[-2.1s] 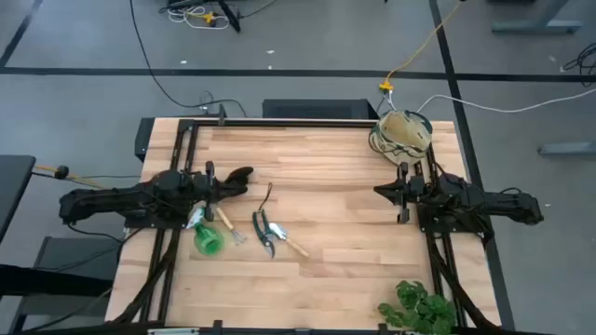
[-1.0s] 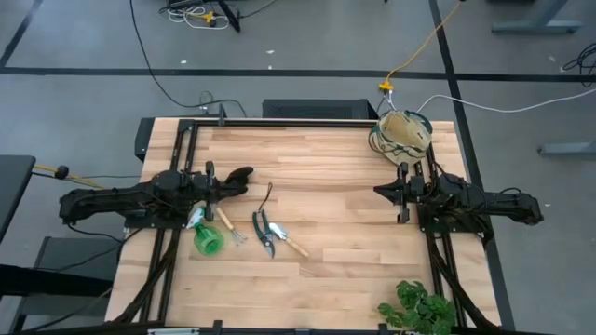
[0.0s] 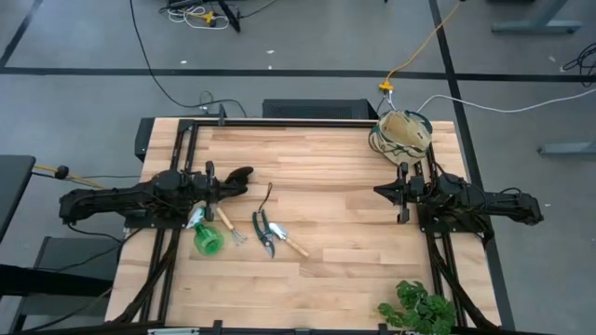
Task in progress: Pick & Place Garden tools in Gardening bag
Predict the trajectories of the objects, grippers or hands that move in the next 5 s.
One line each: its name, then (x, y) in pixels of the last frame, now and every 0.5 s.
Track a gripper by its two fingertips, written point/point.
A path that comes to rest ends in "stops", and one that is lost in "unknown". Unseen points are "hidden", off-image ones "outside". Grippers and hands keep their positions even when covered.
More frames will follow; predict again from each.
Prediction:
robot's left gripper: (239, 190)/(239, 191) (239, 190)/(239, 191) (239, 190)/(239, 191) (239, 190)/(239, 191) (239, 190)/(239, 191) (239, 190)/(239, 191) (239, 190)/(239, 191) (235, 183)/(235, 185) (233, 178)/(233, 180) (242, 175)/(242, 176) (251, 167)/(251, 169)

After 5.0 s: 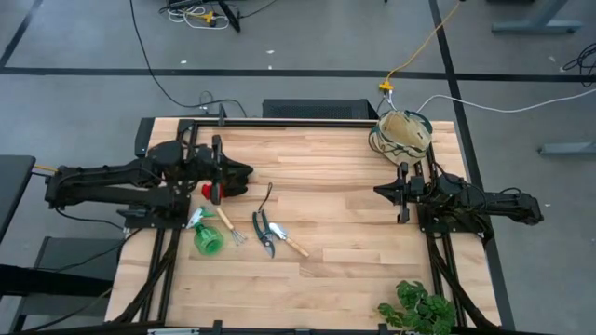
robot's left gripper: (251, 167)/(251, 169) (262, 174)/(261, 175) (261, 172)/(261, 173) (258, 184)/(258, 185) (258, 215)/(258, 215) (257, 225)/(257, 225) (255, 225)/(255, 225) (254, 227)/(253, 228) (253, 228)/(253, 228) (253, 229)/(253, 229) (253, 236)/(253, 236)

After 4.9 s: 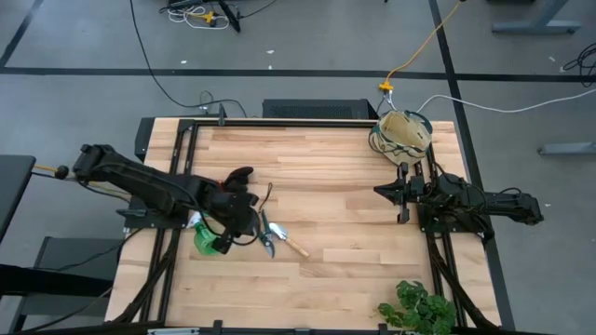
robot's left gripper: (253, 235)/(253, 235) (254, 232)/(252, 235) (257, 226)/(251, 235) (255, 225)/(248, 235) (255, 216)/(248, 225) (256, 216)/(249, 224) (256, 218)/(248, 226) (256, 218)/(248, 226) (257, 216)/(249, 223) (259, 218)/(251, 225) (260, 219)/(251, 225)

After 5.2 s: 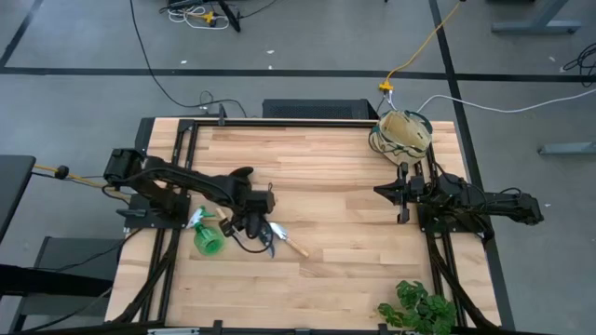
green pruning shears: (264, 233) (264, 233) (264, 233) (266, 232) (267, 231) (270, 228) (277, 221) (296, 200) (313, 184) (325, 177) (332, 176)
robot's left gripper: (259, 221)/(250, 227) (258, 220)/(249, 226) (258, 221)/(250, 226) (257, 222)/(251, 225) (254, 224)/(251, 226) (249, 223)/(246, 224) (260, 220)/(257, 222) (280, 201)/(278, 204) (296, 182)/(294, 185) (304, 184)/(303, 188) (315, 184)/(315, 187)

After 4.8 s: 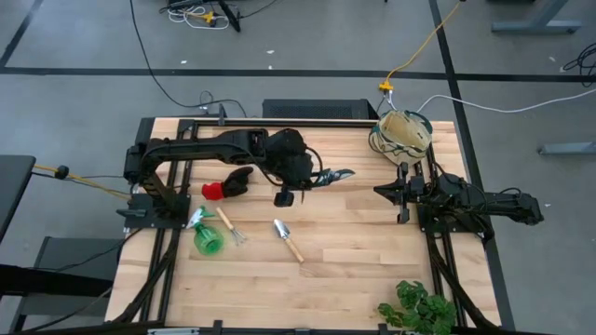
green pruning shears: (331, 177) (335, 174) (336, 173) (338, 164) (340, 155) (339, 150) (336, 146) (333, 142) stops
robot's left gripper: (311, 185)/(310, 189) (316, 183)/(316, 187) (318, 182)/(317, 185) (327, 178)/(327, 181) (329, 170)/(329, 174) (327, 165)/(326, 169) (327, 159)/(326, 164) stops
robot's right gripper: (374, 190)/(374, 188) (374, 190)/(374, 188) (378, 179)/(378, 178) (386, 170)/(386, 169) (379, 161)/(379, 160) (362, 152)/(362, 150) (351, 146)/(351, 142) (340, 149)/(342, 136) (341, 147)/(343, 133) (337, 145)/(338, 130) (338, 145)/(338, 130)

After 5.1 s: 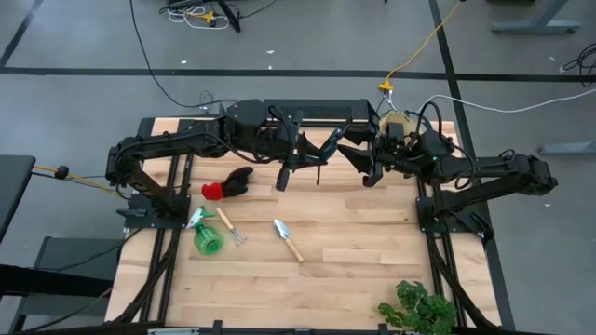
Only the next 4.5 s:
green pruning shears: (333, 141) (333, 141) (333, 141) (333, 142) (333, 142) (333, 141) (333, 140) (339, 141) (347, 139) (361, 122)
robot's left gripper: (327, 158)/(326, 162) (327, 158)/(326, 163) (327, 157)/(327, 161) (326, 158)/(326, 162) (326, 159)/(325, 163) (326, 158)/(325, 163) (326, 155)/(325, 166) (309, 149)/(308, 159) (305, 146)/(304, 157) (305, 146)/(304, 157)
robot's right gripper: (338, 145)/(338, 130) (331, 148)/(331, 133) (326, 148)/(326, 133) (324, 146)/(324, 133) (324, 143)/(324, 137) (324, 142)/(324, 138) (323, 143)/(323, 139) (330, 143)/(330, 139) (339, 139)/(339, 136) (358, 121)/(358, 118)

